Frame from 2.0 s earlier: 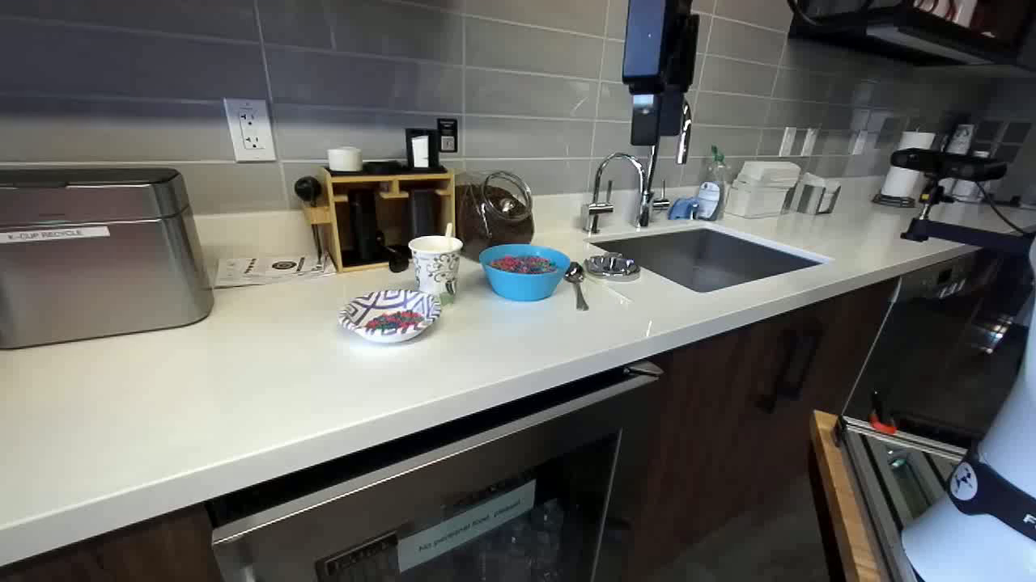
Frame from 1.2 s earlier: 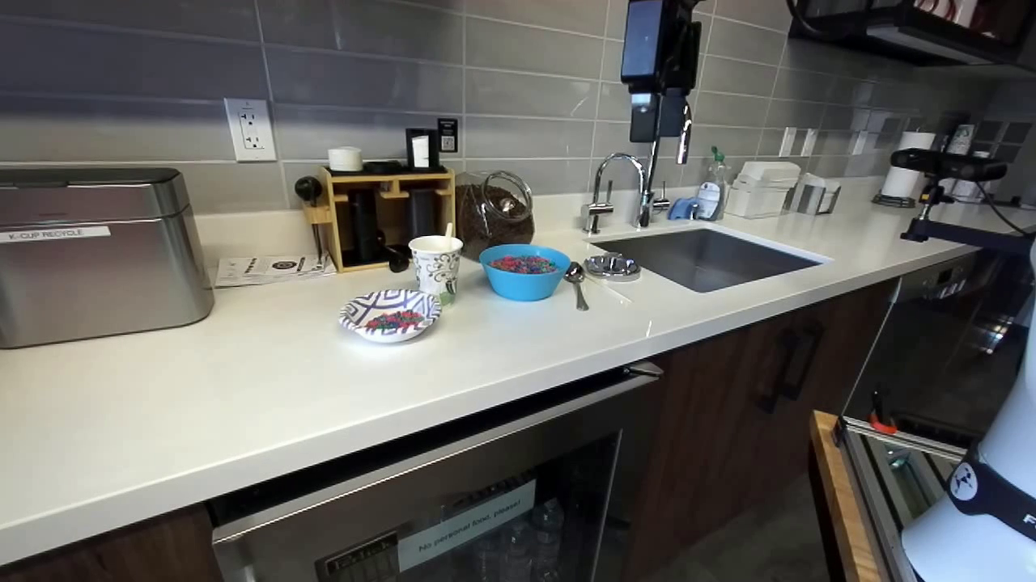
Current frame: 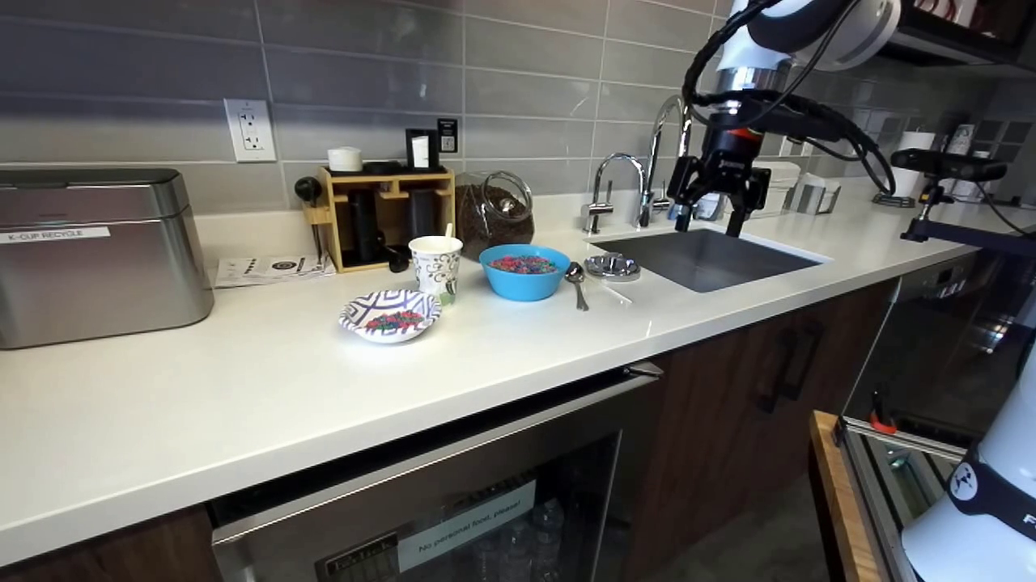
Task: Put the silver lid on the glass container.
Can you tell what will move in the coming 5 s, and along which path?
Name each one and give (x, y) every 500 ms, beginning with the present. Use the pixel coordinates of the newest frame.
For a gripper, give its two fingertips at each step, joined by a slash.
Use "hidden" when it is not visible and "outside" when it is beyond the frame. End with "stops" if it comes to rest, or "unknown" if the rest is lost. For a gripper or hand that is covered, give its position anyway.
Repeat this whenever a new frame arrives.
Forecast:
gripper: (730, 236)/(684, 233) (718, 232)/(672, 228) (691, 231)/(648, 229) (673, 228)/(633, 228) (650, 236)/(612, 236) (643, 248)/(605, 248) (639, 253)/(601, 252) (638, 252)/(601, 251) (637, 254)/(599, 253) (630, 258)/(599, 257) (622, 261)/(601, 261)

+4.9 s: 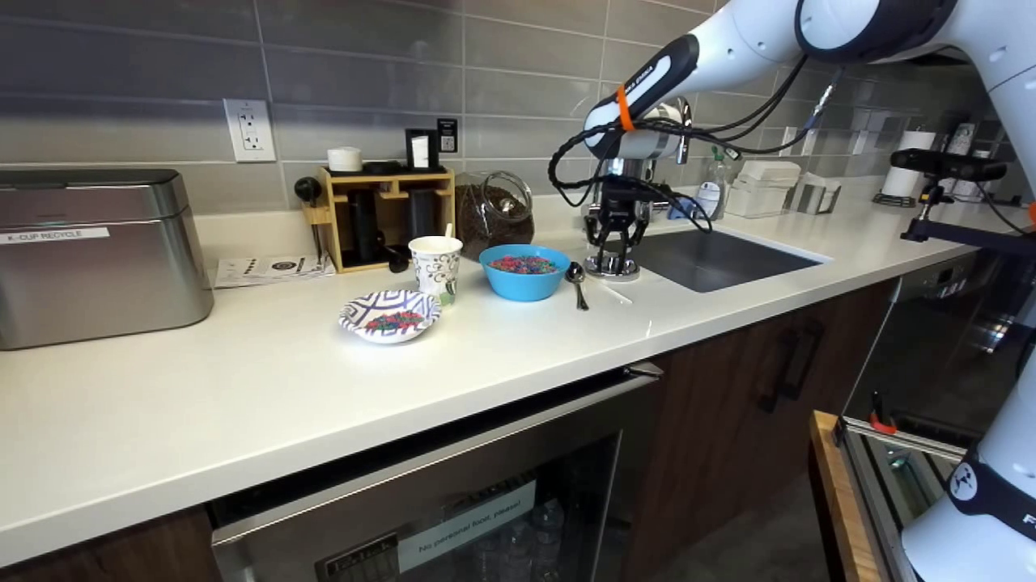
silver lid: (612, 267) (612, 267) (612, 267) (612, 267) (612, 267) (612, 267) (612, 266) (606, 248) (585, 201) (559, 177) (550, 175)
gripper: (622, 262)/(602, 262) (622, 261)/(600, 261) (624, 261)/(601, 261) (625, 260)/(601, 261) (625, 260)/(601, 262) (627, 259)/(601, 260) (624, 261)/(605, 262) (624, 245)/(606, 245) (604, 198)/(587, 195) (566, 172)/(549, 166) (564, 174)/(546, 168)

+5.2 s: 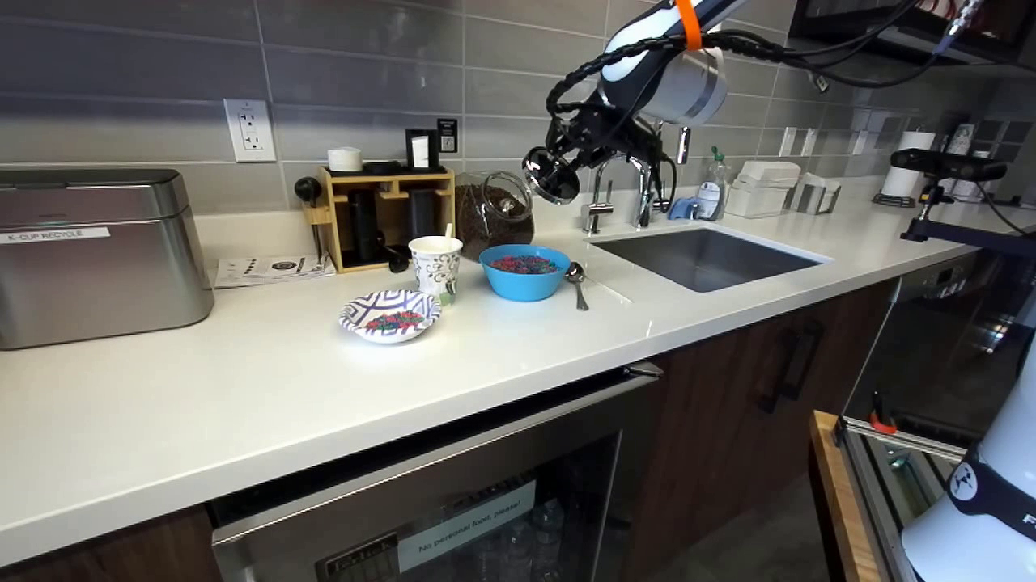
silver lid: (550, 175) (539, 169) (530, 173) (521, 178) (516, 187) (514, 190) stops
gripper: (564, 174)/(546, 168) (551, 165)/(533, 158) (541, 168)/(524, 162) (534, 177)/(517, 171) (532, 186)/(515, 181) (527, 188)/(510, 183) (525, 187)/(508, 183) stops

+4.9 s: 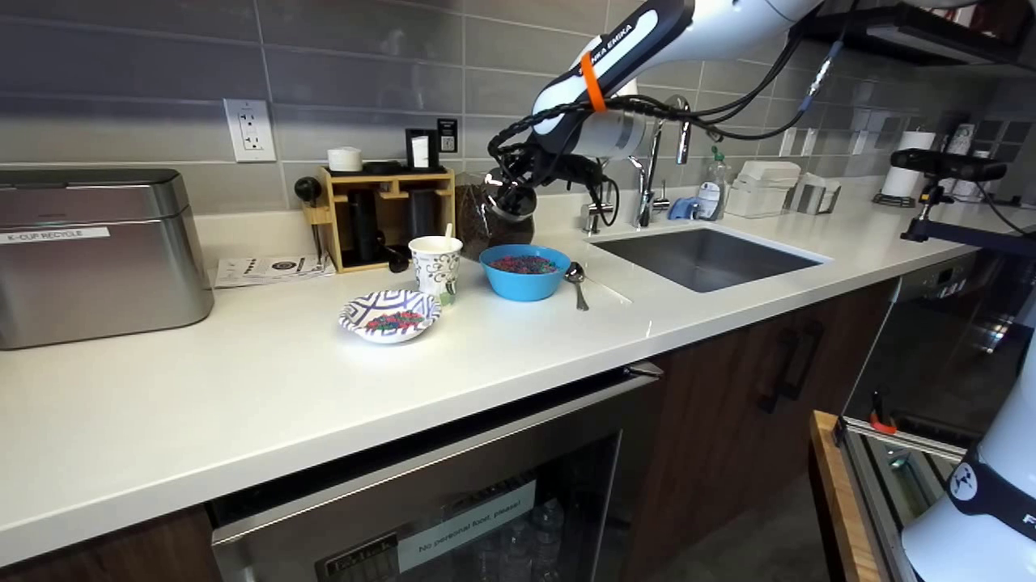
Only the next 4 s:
gripper: (522, 192)/(504, 189) (520, 192)/(502, 189) (519, 192)/(501, 189) (518, 192)/(501, 190) (522, 196)/(496, 192) (526, 195)/(492, 190) (538, 185)/(502, 180) (580, 173)/(548, 165) unknown

